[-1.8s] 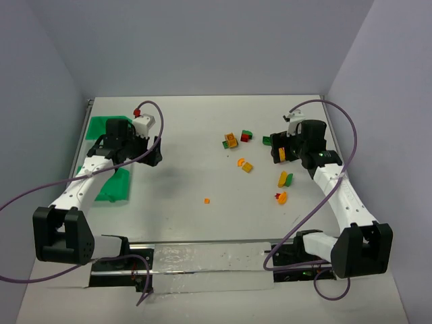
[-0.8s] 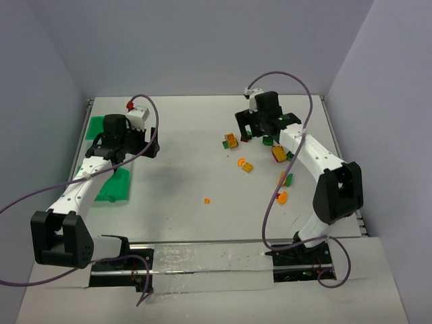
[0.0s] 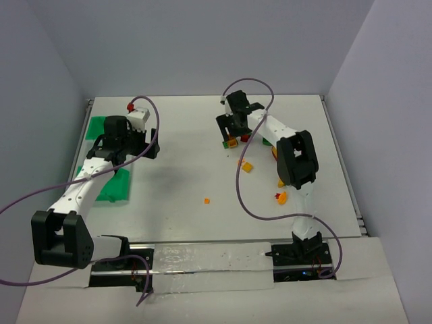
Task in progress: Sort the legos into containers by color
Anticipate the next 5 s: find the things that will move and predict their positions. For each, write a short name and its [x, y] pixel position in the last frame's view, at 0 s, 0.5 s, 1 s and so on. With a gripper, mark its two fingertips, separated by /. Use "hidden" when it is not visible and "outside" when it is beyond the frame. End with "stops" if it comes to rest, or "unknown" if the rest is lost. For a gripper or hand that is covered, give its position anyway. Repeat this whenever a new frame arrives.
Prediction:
orange patterned brick: [231, 140] [231, 140] [220, 126] [207, 123] [201, 129] [196, 134] [202, 131] [209, 128] [209, 128] [207, 129] [200, 129]
small green brick: [225, 144] [225, 144] [212, 129] [199, 126] [193, 133] [189, 137] [155, 126] [118, 114] [110, 115] hidden hidden
robot's left gripper: [139, 143]/[159, 148] [139, 144]/[159, 149] [149, 142]/[167, 147] [170, 134]/[183, 135] [184, 138]/[192, 138] [189, 137]/[190, 137] [180, 137]/[181, 137] [108, 116]/[109, 115] [108, 123]/[109, 123] [104, 129]/[121, 125] [159, 130]/[167, 133]
robot's right gripper: [225, 141]/[240, 135] [226, 141]/[234, 138] [220, 131]/[226, 130] [203, 122]/[210, 121] [193, 133]/[200, 130] [193, 134]/[200, 131] [195, 132]/[202, 129] [206, 128]/[213, 125] [207, 127]/[214, 124] [205, 129]/[212, 126] [193, 129]/[197, 132]

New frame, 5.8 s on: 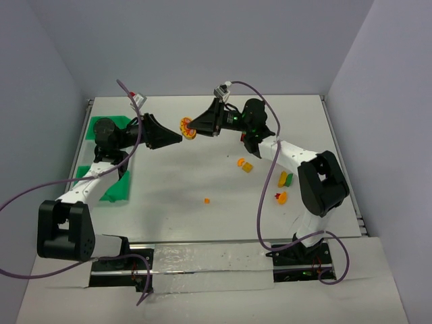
orange patterned brick: [188, 128] [186, 132] [186, 133] [163, 136] [126, 132] hidden [112, 155] stops
robot's left gripper: [182, 136]/[182, 137] [186, 138]/[186, 138] [187, 139]/[187, 139] [170, 145]/[172, 144] [112, 142]/[119, 141] [101, 152]/[109, 151] [93, 154]/[113, 152] [95, 141]/[115, 140] [118, 136]/[138, 139] [124, 136]/[143, 139] [124, 137]/[143, 140]
robot's right gripper: [187, 125]/[187, 129] [184, 130]/[185, 132] [184, 131]/[185, 133] [182, 134]/[189, 140] [200, 130]/[215, 129] [222, 134]/[240, 130] [229, 134]/[248, 130] [237, 133]/[256, 126] [267, 150]/[285, 145] [274, 153]/[288, 149] [277, 154]/[284, 152]

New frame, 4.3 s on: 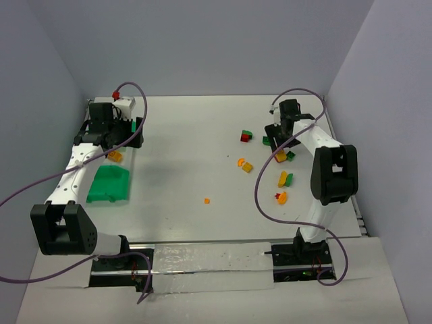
wide yellow brick: [279, 154] [281, 154] [267, 150] [213, 143] [203, 148] [199, 154] [203, 151] [207, 149] [209, 147] [203, 148] [195, 140]
red curved brick: [277, 155] [278, 155] [264, 152] [207, 146] [198, 151] [186, 159] [153, 164] [120, 169] [96, 175] [110, 186] [111, 187]
robot's left gripper: [123, 136]/[143, 139] [124, 136]/[143, 140] [141, 139]/[158, 145] [172, 148]/[178, 152] [188, 153]/[191, 158] [195, 155]/[195, 158] [182, 164]/[183, 166] [105, 166]/[112, 166] [88, 171]/[98, 171] [101, 152]/[118, 155] [154, 139]/[163, 142]
robot's right gripper: [274, 151]/[289, 147] [276, 154]/[285, 152] [262, 147]/[268, 146] [212, 143]/[213, 141] [200, 149]/[201, 148] [196, 155]/[196, 154] [201, 150]/[202, 149] [207, 145]/[210, 144] [207, 147]/[211, 145] [201, 149]/[205, 148] [186, 136]/[188, 139]

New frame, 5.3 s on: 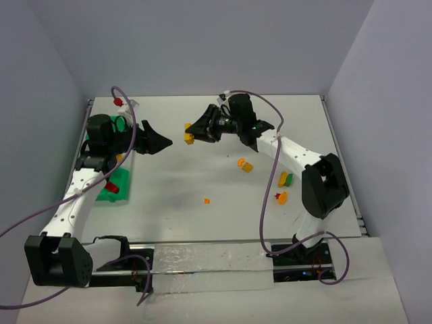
wide yellow brick: [189, 134] [189, 140] [189, 141] [172, 138] [138, 139] [103, 148] [97, 158] [102, 158] [104, 158] [104, 158] hidden
yellow curved brick: [282, 179] [282, 179] [282, 179] [282, 179] [282, 179] [282, 179] [282, 179] [282, 179] [282, 179] [276, 168] [247, 146]
green sloped brick: [289, 180] [289, 180] [289, 180] [289, 180] [289, 180] [289, 180] [289, 180] [289, 180] [289, 180] [283, 168] [254, 145]
robot's left gripper: [161, 139]/[171, 141] [177, 139]/[189, 142] [184, 142]/[195, 143] [186, 142]/[189, 143] [130, 147]/[134, 147] [98, 152]/[103, 152] [93, 154]/[102, 153] [87, 147]/[103, 146] [87, 137]/[105, 136] [102, 133]/[118, 134] [147, 136]/[158, 138]
robot's right gripper: [186, 131]/[190, 136] [187, 139]/[192, 144] [185, 138]/[191, 143] [183, 137]/[191, 143] [210, 122]/[226, 131] [234, 135]/[253, 135] [264, 151]/[285, 151] [286, 169]/[307, 172] [279, 175]/[298, 181] [278, 178]/[288, 181] [249, 140]/[258, 144]

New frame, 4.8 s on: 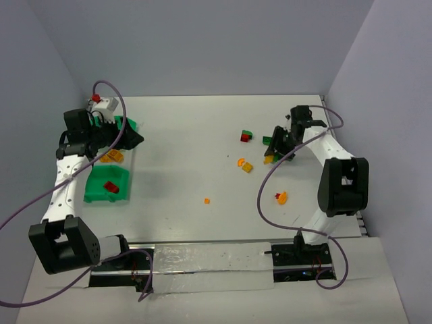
yellow curved brick: [269, 157] [218, 136] [202, 138] [199, 135] [196, 137] [188, 145] [187, 150] stops
green sloped brick: [276, 156] [224, 135] [208, 137] [205, 135] [202, 138] [195, 148] [194, 153] [194, 154] [194, 155] [195, 156] [195, 162]
robot's left gripper: [130, 136]/[143, 138] [179, 139]/[187, 141] [192, 142]/[201, 144] [196, 140]/[201, 141] [198, 143]/[201, 144] [188, 154]/[190, 155] [189, 158]/[189, 160] [189, 160]/[189, 162] [188, 159]/[188, 161] [189, 162]/[189, 164] [189, 164]/[189, 166]
robot's right gripper: [265, 155]/[274, 159] [207, 133]/[216, 135] [193, 133]/[202, 135] [191, 132]/[200, 135] [187, 130]/[206, 135] [204, 135]/[215, 133] [194, 155]/[196, 150] [193, 159]/[195, 154] [197, 164]/[200, 159] [192, 159]/[195, 153] [190, 159]/[191, 156]

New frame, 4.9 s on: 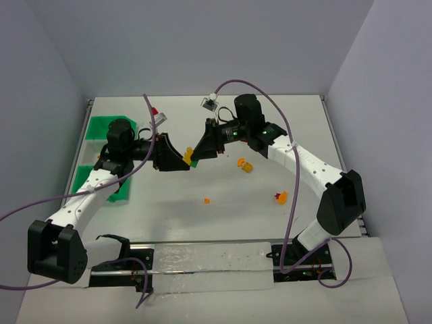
yellow curved brick: [188, 156] [175, 143] [132, 127] hidden hidden [95, 159] hidden [95, 159] stops
green sloped brick: [195, 160] [196, 167] [200, 166] [200, 158] [200, 154] [193, 145] [188, 144] [188, 143] [191, 143] hidden hidden
robot's left gripper: [190, 164]/[190, 166] [177, 151]/[178, 152] [131, 136]/[137, 135] [98, 151]/[105, 151] [90, 154]/[108, 152] [140, 132]/[153, 141] [176, 147]/[185, 157] [185, 145]/[192, 150] [186, 143]/[189, 145] [121, 122]/[126, 122] [109, 123]/[114, 122]
robot's right gripper: [190, 158]/[191, 154] [193, 164]/[194, 161] [196, 163]/[199, 160] [197, 154]/[200, 151] [197, 151]/[202, 148] [189, 140]/[193, 142] [186, 138]/[189, 143] [185, 137]/[188, 142] [184, 135]/[192, 146] [223, 113]/[237, 122] [242, 121]/[261, 123]

